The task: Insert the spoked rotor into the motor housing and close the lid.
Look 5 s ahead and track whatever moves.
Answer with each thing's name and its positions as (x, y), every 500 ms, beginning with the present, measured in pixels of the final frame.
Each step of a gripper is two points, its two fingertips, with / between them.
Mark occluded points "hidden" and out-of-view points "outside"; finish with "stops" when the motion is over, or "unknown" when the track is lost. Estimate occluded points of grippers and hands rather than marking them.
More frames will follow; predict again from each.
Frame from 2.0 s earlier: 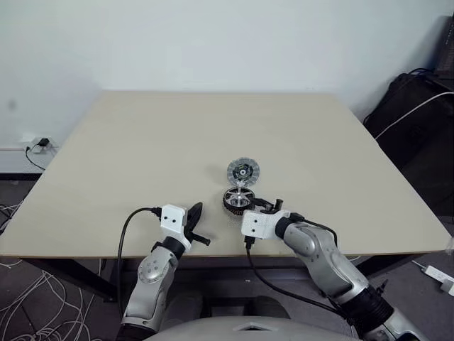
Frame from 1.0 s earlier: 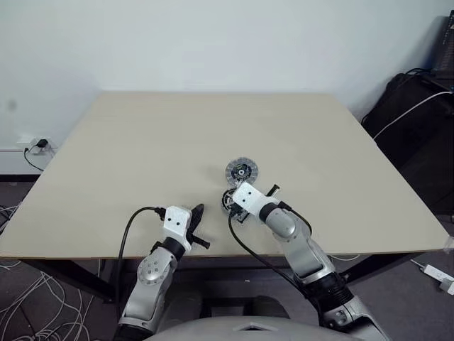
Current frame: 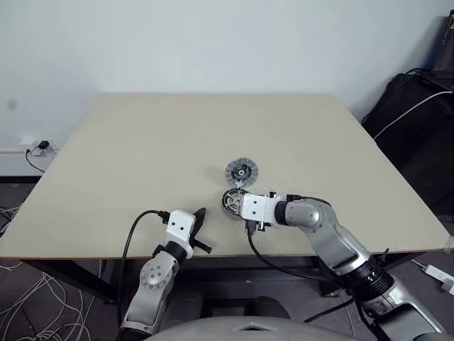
round grey motor lid: (243, 172) (243, 172) (252, 175) (265, 180) (275, 201) (270, 194) (267, 191) (267, 192) (258, 193) (240, 201) (237, 203)
right gripper: (239, 203)/(240, 200) (243, 206)/(245, 203) (240, 203)/(241, 200) (243, 206)/(246, 203) (231, 208)/(242, 199) (213, 198)/(232, 184) (219, 186)/(239, 173) (263, 197)/(269, 192) (258, 199)/(261, 196) (240, 199)/(243, 196) (229, 201)/(235, 197)

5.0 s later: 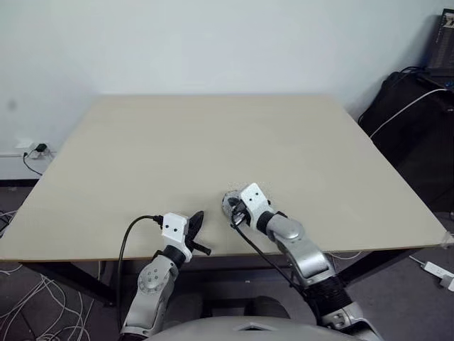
left gripper: (201, 210)/(204, 212) (201, 210)/(204, 210) (201, 209)/(204, 210) (201, 209)/(204, 210) (201, 209)/(204, 210) (201, 210)/(204, 211) (201, 210)/(204, 212) (201, 211)/(204, 212) (211, 194)/(214, 196) (226, 189)/(227, 192) (234, 190)/(235, 193)
right gripper: (229, 201)/(235, 197) (226, 212)/(242, 188) (228, 209)/(244, 188) (231, 211)/(246, 192) (230, 205)/(245, 190) stops

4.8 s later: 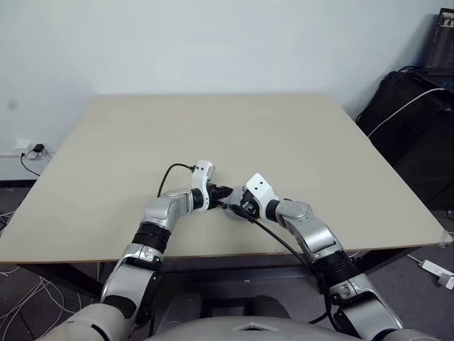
grey motor housing: (238, 205) (240, 205) (241, 205) (242, 205) (243, 206) (243, 206) (239, 207) (235, 208) (232, 207) stops
round grey motor lid: (239, 200) (240, 201) (242, 202) (242, 202) (243, 203) (243, 203) (239, 204) (236, 204) (232, 204) stops
left gripper: (233, 188)/(233, 191) (236, 193)/(236, 196) (239, 195)/(239, 198) (240, 196)/(240, 199) (239, 197)/(239, 200) (239, 198)/(239, 200) (239, 198)/(239, 201) (239, 198)/(239, 201) (237, 196)/(237, 199) stops
right gripper: (229, 205)/(244, 190) (230, 205)/(244, 190) (234, 209)/(250, 193) (244, 222)/(263, 205) (244, 215)/(256, 209) (240, 202)/(243, 210) (239, 203)/(243, 211) (239, 205)/(243, 213) (239, 206)/(243, 215) (233, 207)/(237, 214) (232, 206)/(236, 214)

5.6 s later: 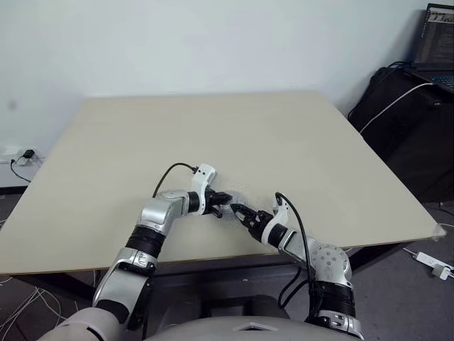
grey motor housing: (229, 207) (228, 207) (231, 205) (228, 202) (227, 196) (214, 190) (206, 198) (206, 199) (192, 206) (171, 180) (172, 173)
round grey motor lid: (229, 204) (228, 203) (231, 201) (228, 198) (227, 193) (214, 186) (206, 194) (206, 195) (192, 202) (171, 176) (172, 170)
left gripper: (232, 196)/(232, 199) (230, 195)/(230, 198) (226, 196)/(226, 199) (195, 171)/(197, 173) (188, 192)/(189, 196) (203, 196)/(202, 202) (206, 189)/(205, 202) (206, 190)/(205, 203) (192, 199)/(192, 210) (171, 172)/(171, 183) (172, 164)/(172, 175)
right gripper: (231, 205)/(235, 213) (233, 209)/(237, 216) (237, 205)/(240, 212) (237, 202)/(241, 210) (236, 197)/(239, 206) (226, 190)/(229, 200) (218, 198)/(222, 207) (219, 199)/(223, 208) (217, 201)/(223, 210) (234, 212)/(257, 202) (238, 218)/(263, 206)

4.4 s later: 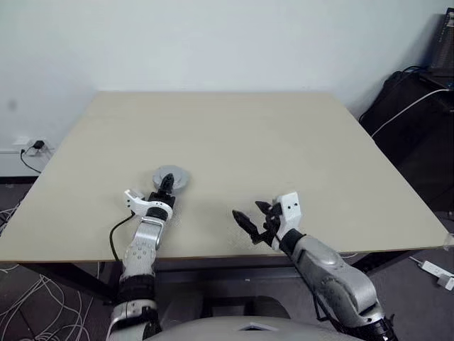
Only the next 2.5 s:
left gripper: (171, 173)/(171, 185) (172, 165)/(172, 177) (171, 164)/(170, 175) (162, 195)/(177, 197) (154, 205)/(184, 207) (154, 207)/(183, 210)
right gripper: (233, 210)/(255, 202) (237, 216)/(261, 205) (239, 219)/(263, 207) (243, 215)/(268, 206) (264, 208)/(292, 204) (270, 217)/(299, 214)

